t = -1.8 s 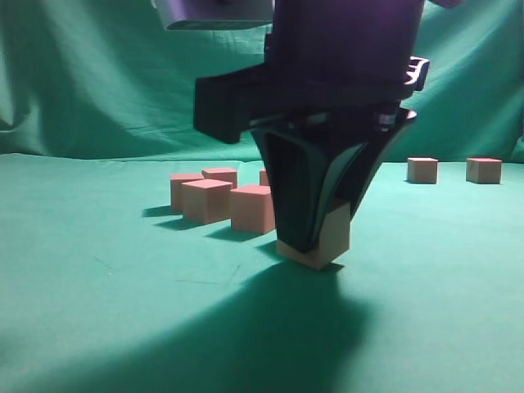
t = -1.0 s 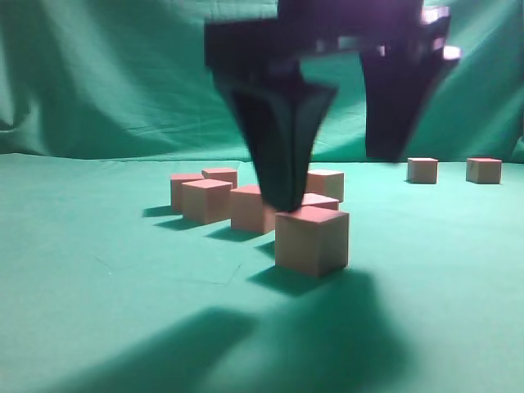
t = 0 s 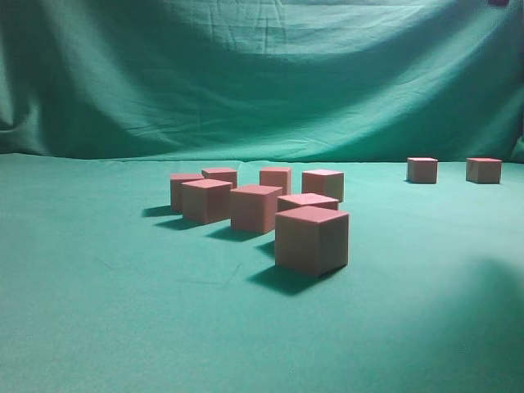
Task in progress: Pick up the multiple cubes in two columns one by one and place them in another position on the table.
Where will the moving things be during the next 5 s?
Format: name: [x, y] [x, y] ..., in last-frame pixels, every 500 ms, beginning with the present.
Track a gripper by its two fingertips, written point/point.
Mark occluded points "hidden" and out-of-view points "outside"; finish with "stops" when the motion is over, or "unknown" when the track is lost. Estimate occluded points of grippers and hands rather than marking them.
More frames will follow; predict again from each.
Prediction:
pink cube: [423, 170] [423, 170] [427, 157] [433, 140] [438, 124] hidden hidden hidden [211, 155] [172, 188] [179, 220]
black two-finger gripper: [498, 5]/[522, 0] [430, 92]/[490, 91] [418, 110]/[474, 109] [421, 117]/[466, 116] [424, 124]/[458, 122] outside outside outside [201, 176]/[237, 156] [164, 211]/[194, 186] [171, 244]/[200, 216]

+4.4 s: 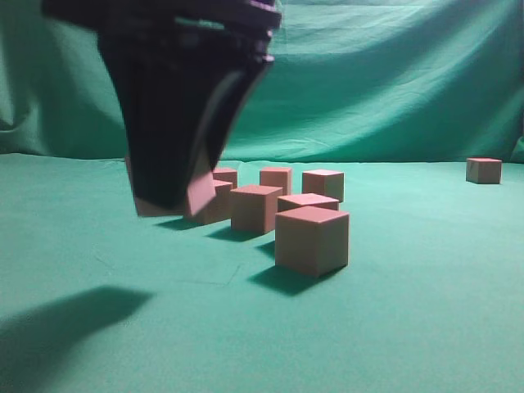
pink cube: [170, 182] [177, 214] [184, 246] [203, 240] [216, 236] [197, 244] [206, 248] stops
black two-finger gripper: [162, 205]/[193, 180] [169, 237]/[199, 210] [176, 270]/[204, 240] [196, 266]/[222, 236] [209, 262]/[234, 233] [188, 269]/[217, 240] [173, 295]/[230, 234] [149, 153]/[219, 118] outside outside [462, 103]/[522, 102]

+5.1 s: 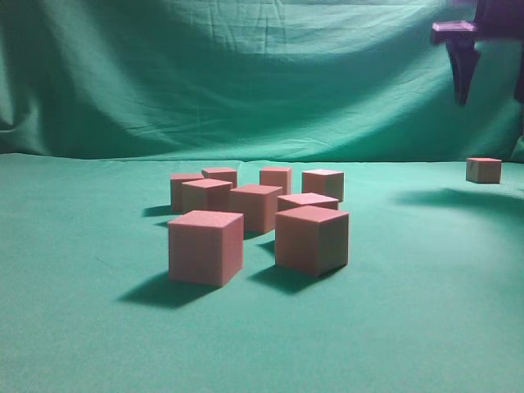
pink cube: [484, 170] [484, 170] [484, 170] [481, 170] hidden hidden hidden [112, 136] [134, 201] [126, 215] [130, 230]
black two-finger gripper: [462, 103]/[522, 102] [458, 165]/[512, 161] [463, 179]/[508, 176] [468, 179]/[499, 178] outside outside outside [85, 155]/[152, 152] [111, 224]/[166, 210] [101, 240]/[161, 222] [104, 255]/[165, 236]

